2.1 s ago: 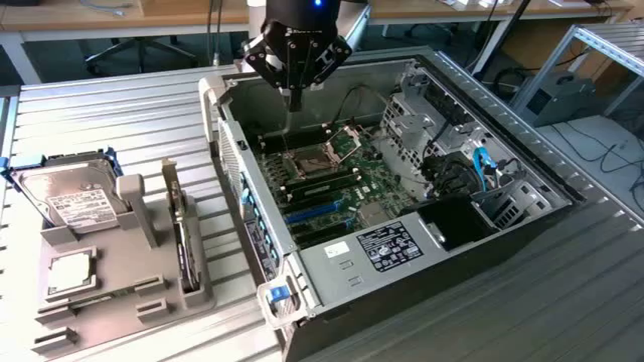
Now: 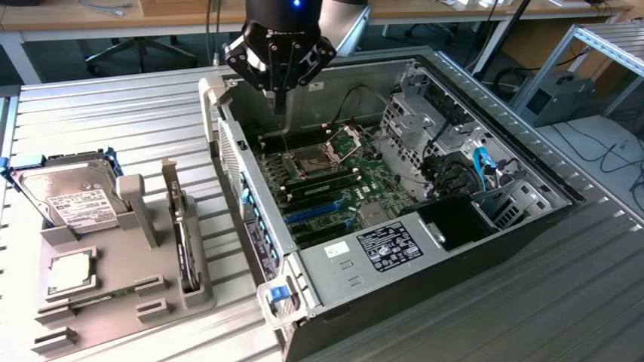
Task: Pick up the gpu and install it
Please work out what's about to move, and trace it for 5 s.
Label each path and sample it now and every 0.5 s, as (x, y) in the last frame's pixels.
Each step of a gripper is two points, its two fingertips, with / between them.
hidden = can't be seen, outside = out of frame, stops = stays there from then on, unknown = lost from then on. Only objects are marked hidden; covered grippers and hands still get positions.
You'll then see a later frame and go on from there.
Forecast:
gripper: (279, 110)/(278, 110) (277, 110)/(276, 111) (275, 111)/(274, 111) (273, 111)/(273, 111) (272, 111)/(271, 112) (270, 112)/(269, 112) (268, 112)/(267, 112) (266, 113)/(266, 113) (265, 113)/(265, 113) (262, 113)/(262, 113) (254, 115)/(254, 115)

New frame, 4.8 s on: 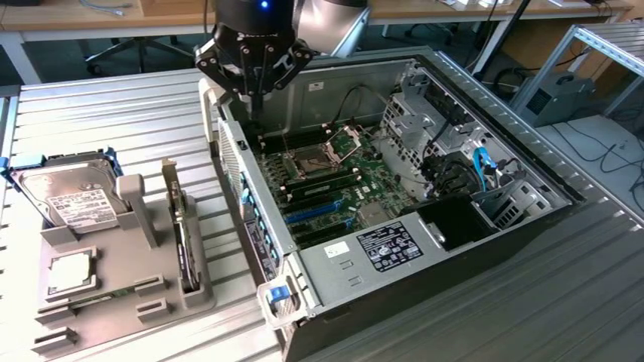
gripper: (257, 114)/(256, 114) (252, 115)/(251, 115) (248, 116)/(247, 116) (244, 117)/(244, 117) (241, 117)/(241, 117) (236, 118)/(236, 118) (230, 120)/(229, 120) (223, 121)/(223, 121) (216, 122)/(216, 122) (210, 123)/(210, 123) (205, 124)/(204, 124)

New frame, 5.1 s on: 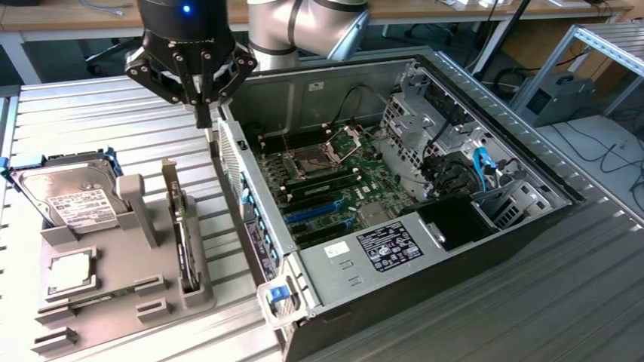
gripper: (202, 125)/(202, 125) (193, 126)/(193, 127) (184, 128)/(184, 128) (175, 130)/(175, 130) (167, 133)/(167, 133) (163, 137)/(162, 137) (162, 144)/(162, 144) (163, 152)/(162, 152) (165, 160)/(164, 160) (167, 168)/(166, 168) (168, 176)/(168, 176)

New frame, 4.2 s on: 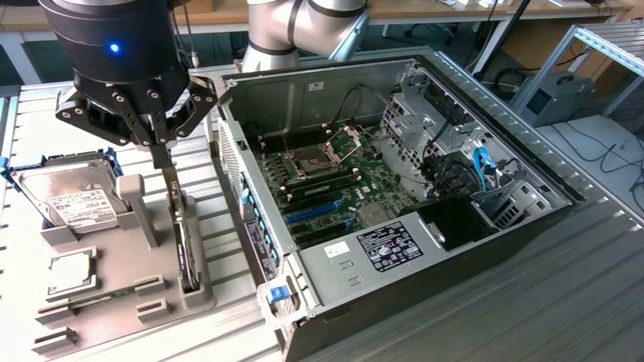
gripper: (166, 164)/(165, 164) (167, 171)/(167, 172) (169, 178)/(168, 179) (170, 184)/(170, 184) (171, 186)/(170, 186) (171, 186)/(170, 186) (171, 186)/(170, 186) (173, 185)/(168, 186) (182, 183)/(158, 188) (187, 182)/(153, 189) (187, 185)/(154, 192)

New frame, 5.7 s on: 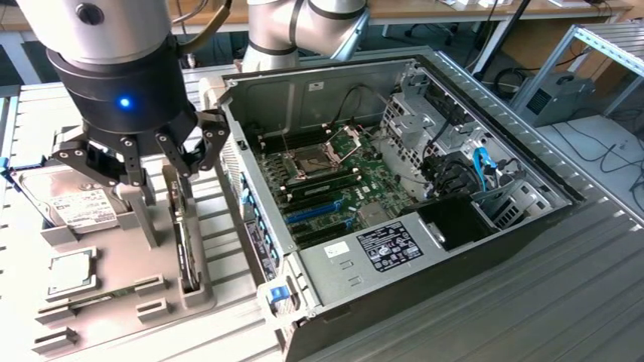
gripper: (188, 194)/(155, 200) (189, 200)/(157, 206) (190, 204)/(159, 210) (191, 208)/(160, 214) (190, 211)/(160, 217) (190, 213)/(160, 219) (190, 215)/(161, 221) (189, 215)/(160, 222) (190, 218)/(162, 225) stops

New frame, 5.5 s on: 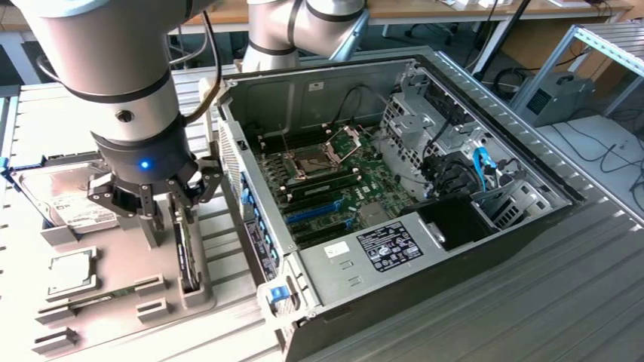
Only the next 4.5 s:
gripper: (190, 220)/(164, 225) (190, 218)/(164, 223) (191, 221)/(165, 226) (192, 224)/(167, 230) (192, 227)/(168, 233) (193, 229)/(168, 235) (194, 233)/(169, 239) (194, 234)/(169, 240) (192, 235)/(171, 240) (188, 236)/(176, 239)

